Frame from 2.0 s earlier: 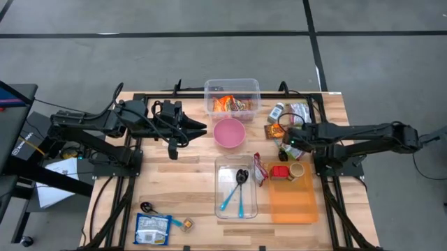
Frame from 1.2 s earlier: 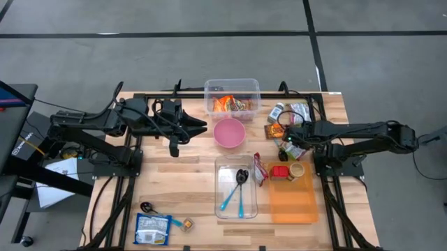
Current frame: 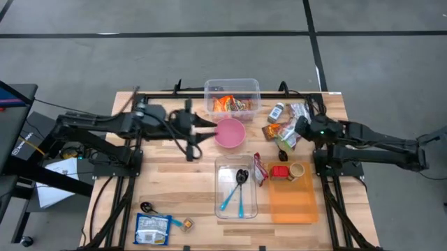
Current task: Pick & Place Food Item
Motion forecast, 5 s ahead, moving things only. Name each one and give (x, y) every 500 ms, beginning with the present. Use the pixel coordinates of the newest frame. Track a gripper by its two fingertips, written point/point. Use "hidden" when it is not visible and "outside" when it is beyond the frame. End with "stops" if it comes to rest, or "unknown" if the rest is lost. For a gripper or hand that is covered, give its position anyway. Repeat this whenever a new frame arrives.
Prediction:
green snack packet: (290, 133) (286, 126) (277, 123) (269, 122) (261, 122) (259, 126) (259, 122) (258, 122) (258, 123) (257, 123) (251, 117)
robot's left gripper: (219, 126)/(220, 134) (253, 136)/(252, 148) (261, 138)/(260, 147) (259, 139)/(258, 147) (257, 134)/(256, 142) (256, 130)/(255, 137) (255, 132)/(255, 133) (250, 122)/(250, 122) (247, 122)/(247, 122) (248, 124)/(248, 124) (246, 118)/(246, 118)
robot's right gripper: (295, 130)/(295, 130) (290, 121)/(290, 121) (283, 119)/(283, 119) (266, 118)/(266, 118) (265, 117)/(265, 117) (263, 122)/(263, 122) (262, 120)/(262, 120) (263, 117)/(263, 117) (263, 116)/(263, 116) (264, 115)/(264, 115) (265, 112)/(265, 113)

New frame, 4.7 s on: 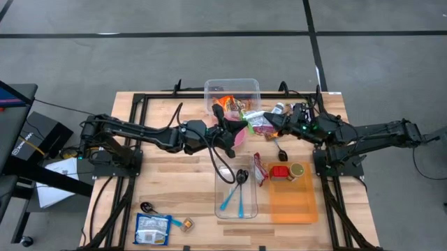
green snack packet: (257, 123) (246, 114) (235, 105) (199, 112) (187, 149) (180, 177) (179, 174) (179, 174) (179, 174) (182, 173) (188, 165)
robot's left gripper: (248, 122)/(248, 122) (244, 113)/(244, 113) (226, 97)/(226, 97) (194, 104)/(194, 104) (192, 141)/(192, 141) (190, 163)/(190, 163) (174, 168)/(179, 173) (174, 165)/(179, 171) (176, 169)/(181, 174) (180, 168)/(180, 169) (184, 165)/(184, 165)

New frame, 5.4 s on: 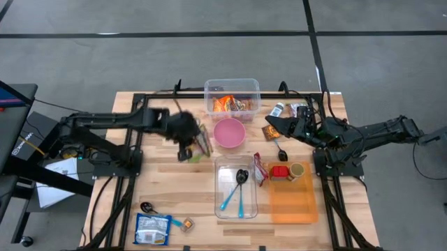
green snack packet: (199, 143) (209, 125) (219, 106) (226, 98) (226, 101) (225, 102) (224, 102) stops
robot's left gripper: (196, 142)/(196, 142) (208, 110)/(208, 110) (219, 93)/(219, 93) (220, 97)/(220, 97) (221, 101)/(221, 101) (220, 100)/(219, 100) (221, 95)/(221, 101) (217, 76)/(219, 84) (209, 86)/(210, 95) (216, 115)/(216, 124) (219, 126)/(218, 134)
robot's right gripper: (267, 117)/(266, 118) (267, 117)/(266, 118) (268, 117)/(266, 118) (268, 117)/(266, 117) (268, 116)/(266, 117) (268, 116)/(266, 117) (268, 116)/(266, 116) (274, 113)/(274, 112) (281, 135)/(284, 134) (274, 160)/(279, 155) (271, 168)/(273, 161)

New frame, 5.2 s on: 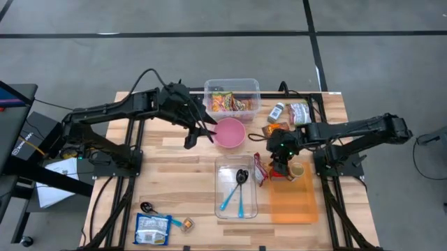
red snack packet: (260, 169) (260, 169) (260, 169) (260, 169) (260, 170) (260, 170) (259, 172) (258, 173) (259, 158) (257, 130) (244, 100)
robot's right gripper: (270, 165)/(270, 158) (266, 167)/(266, 160) (265, 170)/(265, 164) (263, 170)/(263, 170) (265, 165)/(265, 163) (264, 169)/(265, 160) (262, 171)/(263, 163) (263, 167)/(263, 167) (265, 152)/(265, 152) (263, 130)/(263, 130) (256, 103)/(256, 103)

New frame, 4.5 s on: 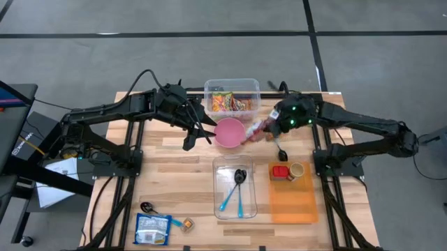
red snack packet: (257, 130) (244, 100) (251, 92) (246, 91) (245, 91) (245, 93) (245, 98) (244, 104) stops
robot's right gripper: (263, 130)/(263, 130) (256, 103)/(256, 103) (258, 96)/(258, 96) (252, 93)/(252, 93) (247, 92)/(247, 92) (248, 96)/(248, 96) (250, 95)/(248, 96) (252, 93)/(246, 98) (259, 77)/(253, 81) (252, 88)/(255, 87) (250, 96)/(253, 91)

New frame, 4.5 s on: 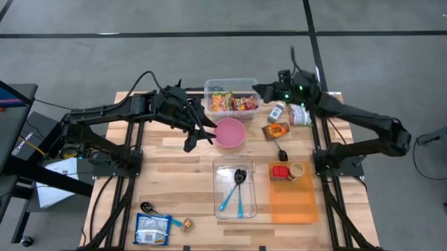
robot's right gripper: (252, 88)/(255, 87) (250, 96)/(253, 91) (247, 102)/(249, 96) (247, 105)/(248, 102) (245, 99)/(245, 99) (244, 92)/(244, 92) (246, 105)/(246, 105) (247, 100)/(248, 99) (260, 100)/(261, 99) (257, 120)/(257, 120) (254, 116)/(254, 116)

